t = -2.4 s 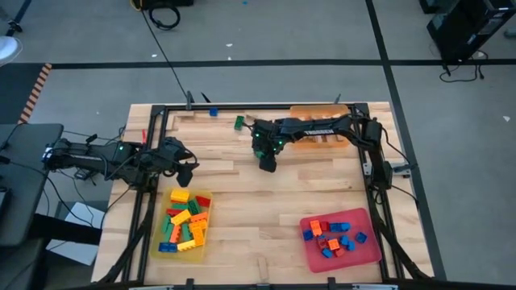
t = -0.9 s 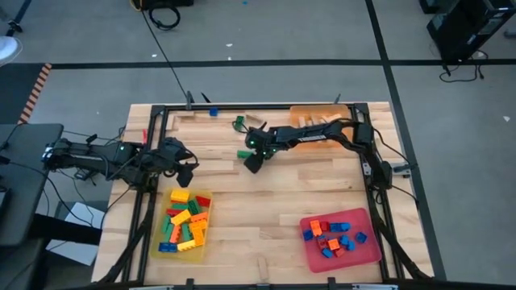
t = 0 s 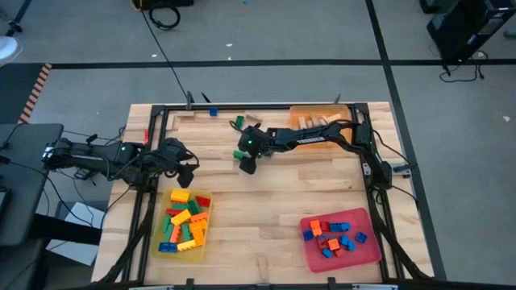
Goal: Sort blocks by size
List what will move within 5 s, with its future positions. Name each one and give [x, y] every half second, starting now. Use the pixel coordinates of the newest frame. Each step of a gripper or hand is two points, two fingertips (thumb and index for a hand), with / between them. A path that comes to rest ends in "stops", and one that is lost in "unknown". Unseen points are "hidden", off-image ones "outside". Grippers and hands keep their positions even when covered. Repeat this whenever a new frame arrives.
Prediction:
long green brick: [241, 155] [240, 155] [238, 154] [228, 166] [219, 177] [212, 184] [211, 184] [210, 188] [201, 191] [190, 194] [180, 197]
robot's left gripper: [194, 157]/[200, 166] [194, 157]/[200, 166] [195, 156]/[200, 166] [201, 158]/[205, 167] [202, 172]/[200, 182] [204, 181]/[200, 190] [210, 178]/[205, 188] [214, 184]/[211, 190] [214, 185]/[211, 189] [214, 180]/[213, 185] [187, 190]/[187, 195]
robot's right gripper: [240, 162]/[245, 151] [238, 161]/[241, 154] [236, 160]/[238, 156] [225, 161]/[227, 157] [210, 186]/[213, 181] [207, 186]/[210, 182] [206, 187]/[209, 182] [205, 188]/[208, 183] [204, 192]/[210, 182] [215, 201]/[222, 189] [229, 208]/[236, 198]

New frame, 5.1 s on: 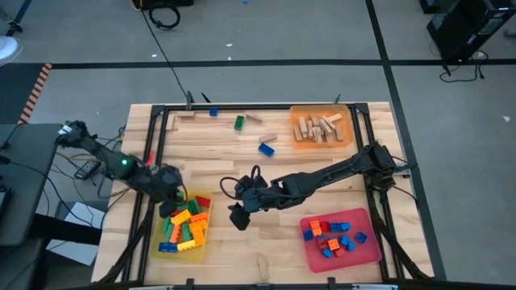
robot's left gripper: [184, 196]/[184, 200] [179, 198]/[180, 206] [181, 198]/[182, 210] [186, 195]/[186, 208] [199, 180]/[200, 194] [203, 164]/[205, 177] [204, 154]/[208, 165] [208, 153]/[213, 163] [209, 154]/[215, 164] [210, 154]/[216, 164] [212, 158]/[217, 167]
robot's right gripper: [229, 208]/[236, 198] [229, 207]/[236, 197] [229, 206]/[235, 196] [228, 205]/[235, 196] [216, 187]/[222, 178] [225, 151]/[234, 141] [239, 128]/[248, 119] [258, 150]/[267, 139] [264, 158]/[271, 148] [264, 158]/[268, 153] [253, 164]/[258, 159]

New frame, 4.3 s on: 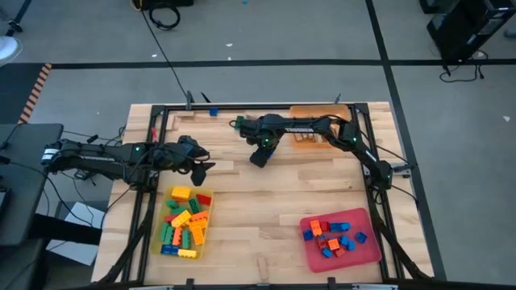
long blue brick: [266, 149] hidden [246, 164] [237, 176] [244, 172] [245, 170] [245, 169] [244, 168] [232, 169] [192, 186] hidden
robot's left gripper: [210, 154]/[216, 164] [211, 157]/[216, 167] [222, 158]/[223, 169] [227, 165]/[225, 178] [234, 166]/[232, 179] [246, 165]/[243, 178] [253, 165]/[251, 176] [253, 166]/[252, 172] [241, 166]/[240, 172] [196, 183]/[196, 191] [181, 198]/[182, 206]
robot's right gripper: [265, 157]/[269, 152] [258, 161]/[263, 155] [248, 171]/[253, 164] [235, 183]/[239, 176] [243, 180]/[245, 174] [242, 178]/[243, 171] [242, 178]/[243, 172] [243, 178]/[244, 171] [244, 188]/[247, 177] [248, 193]/[251, 183] [248, 192]/[252, 184]

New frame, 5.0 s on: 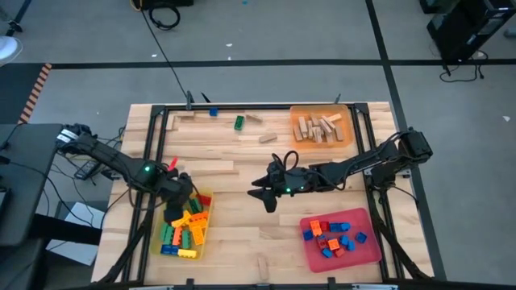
robot's left gripper: [181, 198]/[182, 206] [181, 195]/[182, 208] [194, 198]/[196, 211] [193, 170]/[199, 181] [182, 118]/[191, 127] [176, 113]/[186, 121] [173, 119]/[183, 124] [175, 117]/[186, 120] [173, 111]/[178, 119] [174, 121]/[174, 122] [165, 126]/[165, 126]
robot's right gripper: [248, 192]/[252, 184] [249, 198]/[253, 189] [259, 204]/[262, 194] [300, 173]/[306, 163] [306, 177]/[314, 168] [302, 174]/[310, 166] [301, 173]/[310, 166] [299, 172]/[307, 165] [297, 172]/[306, 164] [288, 173]/[297, 166] [280, 179]/[288, 172]

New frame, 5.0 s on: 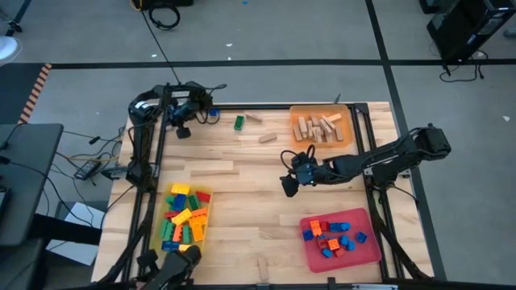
robot's left gripper: [165, 126]/[165, 126] [170, 125]/[170, 125] [170, 126]/[170, 126] [171, 127]/[171, 127] [172, 129]/[172, 129] [183, 116]/[183, 116] [165, 107]/[165, 107] [166, 111]/[166, 111] [172, 112]/[172, 112] [173, 115]/[173, 115] [173, 119]/[174, 119]
robot's right gripper: [280, 179]/[288, 172] [278, 180]/[286, 173] [278, 177]/[285, 170] [278, 177]/[285, 171] [277, 178]/[285, 171] [278, 178]/[285, 171] [276, 177]/[283, 170] [274, 178]/[281, 171] [273, 178]/[279, 171] [273, 182]/[279, 175] [274, 190]/[279, 182]

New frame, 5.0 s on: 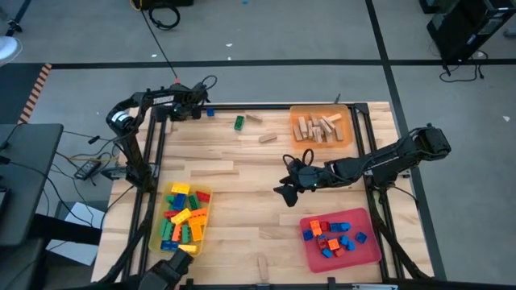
operator's hand: outside outside outside [184, 286]/[170, 276] [183, 286]/[169, 275] [182, 285]/[169, 274] outside outside [181, 288]/[172, 279] [171, 282]/[162, 270] [162, 276]/[151, 266]
robot's left gripper: [173, 119]/[174, 119] [175, 119]/[175, 119] [170, 127]/[170, 126] [169, 121]/[169, 121] [170, 126]/[170, 125] [172, 127]/[172, 127] [178, 131]/[178, 130] [210, 128]/[210, 128] [226, 114]/[226, 115] [189, 110]/[189, 110] [172, 118]/[172, 118]

